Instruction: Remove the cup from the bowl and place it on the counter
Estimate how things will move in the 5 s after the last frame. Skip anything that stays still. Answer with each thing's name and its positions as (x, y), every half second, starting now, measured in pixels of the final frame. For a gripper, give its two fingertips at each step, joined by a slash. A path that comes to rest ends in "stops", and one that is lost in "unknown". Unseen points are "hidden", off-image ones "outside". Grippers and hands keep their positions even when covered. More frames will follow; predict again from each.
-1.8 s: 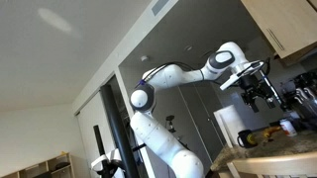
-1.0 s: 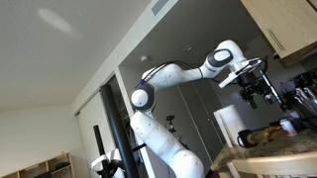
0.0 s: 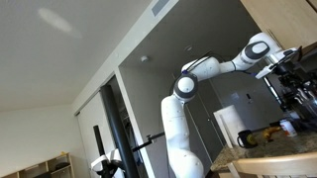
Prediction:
gripper: (312, 90)/(298, 93) outside/(312, 92) outside/(311, 89) outside/(311, 96) outside/(311, 96) outside/(302, 94) outside/(304, 94) (314, 101)/(302, 102) (315, 101)/(302, 101) outside/(314, 95) outside/(309, 107)

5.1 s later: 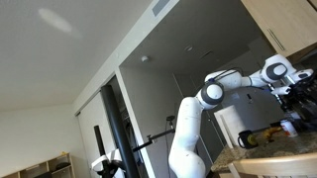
clear plastic cup: (306, 111) (306, 111) (307, 112) (308, 112) (306, 105) (290, 97) (271, 94) (272, 95) (283, 102) (295, 108) (302, 120)
gripper: outside/(309, 107) outside/(308, 106) outside/(312, 105) outside/(315, 106) outside (291, 84)/(290, 85) (267, 83)/(265, 84) (277, 82)/(275, 83) (291, 94)/(289, 95) (296, 97)/(294, 97) (308, 109)/(305, 110)

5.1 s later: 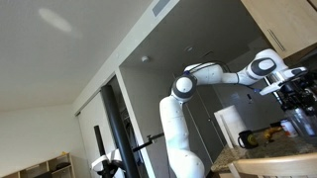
clear plastic cup: (304, 124) (306, 129) (304, 136) (300, 138) (295, 137) (279, 134) (278, 138) (289, 138) (291, 138) (292, 138) (288, 135)
gripper: (312, 114)/(309, 115) outside outside/(312, 139) outside/(308, 140) (307, 134)/(302, 133) (277, 123)/(275, 123) (279, 131)/(277, 131) (293, 131)/(291, 131) outside outside (283, 125)/(280, 126)

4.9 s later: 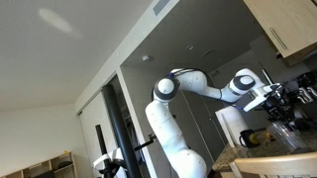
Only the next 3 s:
clear plastic cup: (288, 136) (289, 132) (294, 130) (282, 134) (278, 136) stops
gripper: (293, 130)/(290, 131) (288, 118)/(285, 119) (307, 122)/(305, 122) (294, 125)/(292, 124) (294, 115)/(293, 115) (293, 112)/(290, 111) (293, 112)/(290, 111)

